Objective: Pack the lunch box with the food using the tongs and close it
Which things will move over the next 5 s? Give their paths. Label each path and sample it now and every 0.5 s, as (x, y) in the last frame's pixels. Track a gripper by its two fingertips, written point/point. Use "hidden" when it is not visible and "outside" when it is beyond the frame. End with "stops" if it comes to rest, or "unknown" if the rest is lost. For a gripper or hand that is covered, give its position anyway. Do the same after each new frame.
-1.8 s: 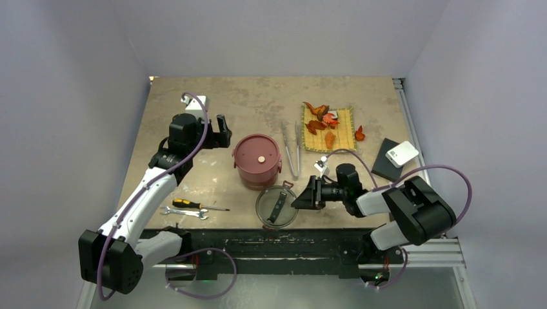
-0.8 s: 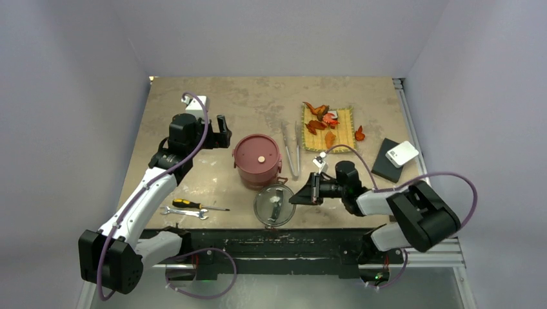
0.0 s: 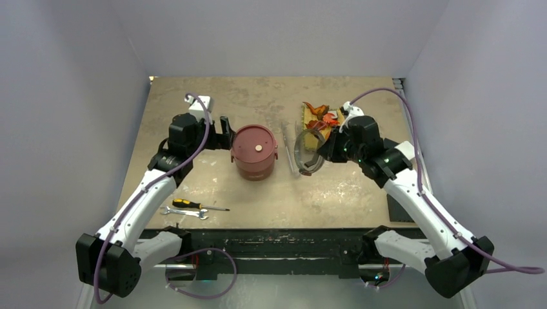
transparent round lid with clasps: (309, 152) (292, 143) (275, 134) (270, 134) (280, 123) (273, 129) (270, 136) (267, 134) (264, 131) (250, 126) (243, 121)
robot's left gripper: (211, 130)/(235, 133) (202, 133)/(225, 132) (186, 133)/(211, 129) (185, 133)/(209, 129) (196, 108)/(215, 103) (235, 111)/(247, 107) (244, 120)/(257, 115) (252, 124)/(259, 121) (249, 128)/(254, 125) (239, 134)/(244, 131) (237, 142)/(242, 140)
robot's right gripper: (320, 150)/(323, 150) (298, 128)/(302, 127) (277, 131)/(281, 130) (272, 139)/(274, 137) (286, 133)/(289, 131) (274, 137)/(277, 135) (270, 139)/(272, 137) (266, 142)/(268, 140) (261, 146)/(265, 142) (258, 160)/(274, 146) (265, 144)/(289, 128)

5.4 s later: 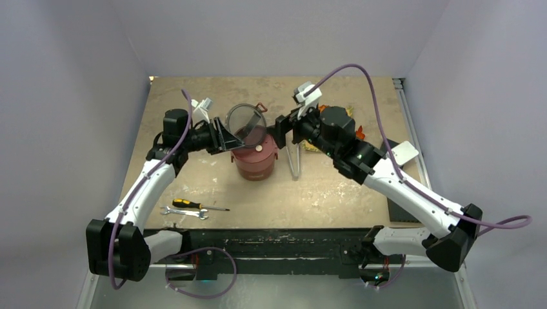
transparent round lid with clasps: (246, 125) (246, 127) (246, 129) (248, 130) (251, 135) (253, 127) (251, 121) (250, 134) (251, 140) stops
robot's left gripper: (239, 145)/(244, 143) (239, 145)/(243, 143) (239, 148)/(243, 147) (239, 149)/(243, 148) (237, 146)/(240, 145) (231, 138)/(242, 137) (210, 122)/(230, 125) (209, 122)/(228, 121) (217, 127)/(229, 126) (223, 132)/(232, 131) (227, 136)/(229, 136)
robot's right gripper: (267, 128)/(289, 112) (265, 137)/(279, 110) (253, 144)/(258, 114) (253, 141)/(254, 116) (258, 137)/(258, 130) (259, 131)/(260, 126) (254, 115)/(256, 109) (253, 136)/(255, 131) stops

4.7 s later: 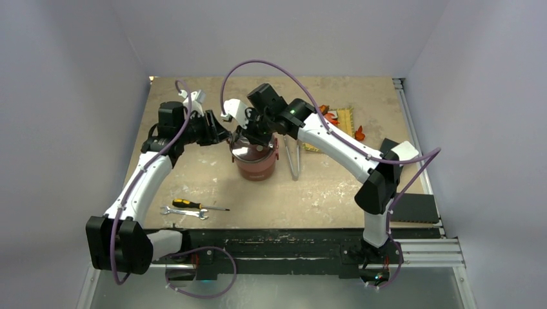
robot's right gripper: (253, 140)/(254, 135) (252, 139)/(254, 133) (253, 136)/(269, 110) (260, 133)/(279, 115) (270, 133)/(283, 132) (270, 132)/(280, 132) (275, 131)/(275, 131) (281, 128)/(281, 128) (282, 134)/(282, 134) stops

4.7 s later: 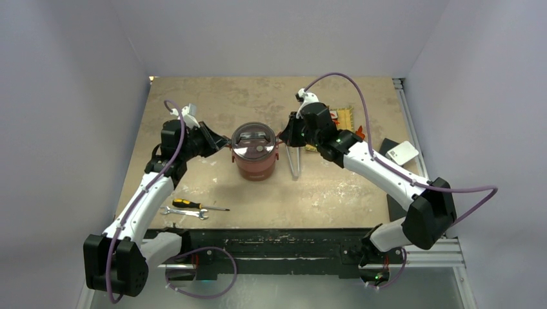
robot's left gripper: (226, 141)/(227, 140) (226, 141)/(227, 141) (226, 140)/(227, 139) (207, 140)/(222, 137) (234, 124)/(256, 128) (247, 129)/(266, 134) (251, 129)/(266, 133) (255, 129)/(265, 132) (258, 129)/(264, 132) (247, 130)/(263, 136) (211, 122)/(237, 123)
robot's right gripper: (281, 136)/(281, 136) (282, 137)/(282, 137) (284, 143)/(285, 143) (284, 148)/(297, 147) (289, 149)/(302, 148) (282, 147)/(293, 146) (279, 147)/(284, 146) (277, 148)/(278, 147) (275, 149)/(277, 149) (279, 151)/(286, 150) (276, 130)/(298, 127)

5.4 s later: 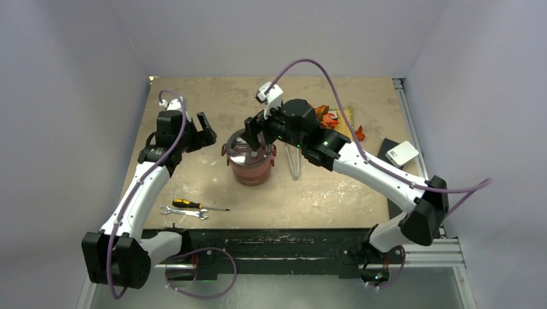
robot's left gripper: (193, 141)/(215, 134) (196, 149)/(216, 141) (196, 149)/(216, 141) (200, 152)/(218, 144) (200, 148)/(218, 141) (207, 146)/(222, 139) (218, 145)/(229, 141) (225, 148)/(232, 145) (219, 151)/(230, 147) (213, 134)/(230, 134) (243, 136)/(262, 147)
robot's right gripper: (242, 133)/(261, 118) (235, 142)/(243, 129) (233, 141)/(234, 138) (233, 141)/(235, 137) (236, 144)/(239, 139) (237, 145)/(240, 139) (237, 145)/(240, 139) (238, 146)/(240, 140) (239, 145)/(242, 139) (244, 144)/(260, 125) (276, 150)/(298, 136)

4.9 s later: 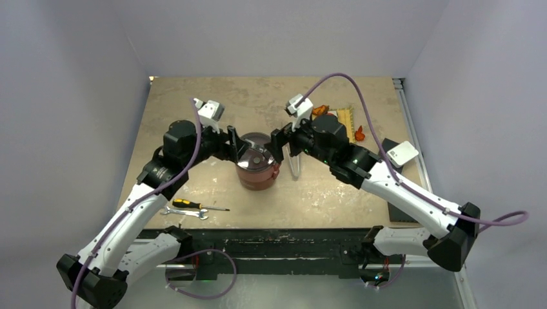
transparent round lid with clasps: (255, 151) (255, 151) (255, 151) (255, 151) (255, 151) (254, 151) (251, 149) (244, 145) stops
dark red round lunch box: (256, 162) (256, 162) (256, 162) (256, 162) (256, 162) (256, 162) (253, 160) (247, 156) stops
robot's left gripper: (233, 136)/(251, 143) (258, 142)/(281, 159) (252, 139)/(272, 152) (252, 143)/(268, 151) (252, 146)/(267, 152) (252, 146)/(266, 152) (254, 146)/(267, 151) (262, 154)/(274, 159) (254, 149)/(274, 158) (232, 127)/(259, 134) (233, 128)/(258, 137)
robot's right gripper: (266, 143)/(287, 127) (281, 162)/(302, 150) (284, 168)/(303, 157) (282, 166)/(297, 158) (279, 169)/(293, 162) (276, 171)/(287, 166) (273, 168)/(283, 164) (267, 161)/(275, 158) (273, 156)/(285, 151) (270, 160)/(284, 144) (262, 158)/(271, 146)

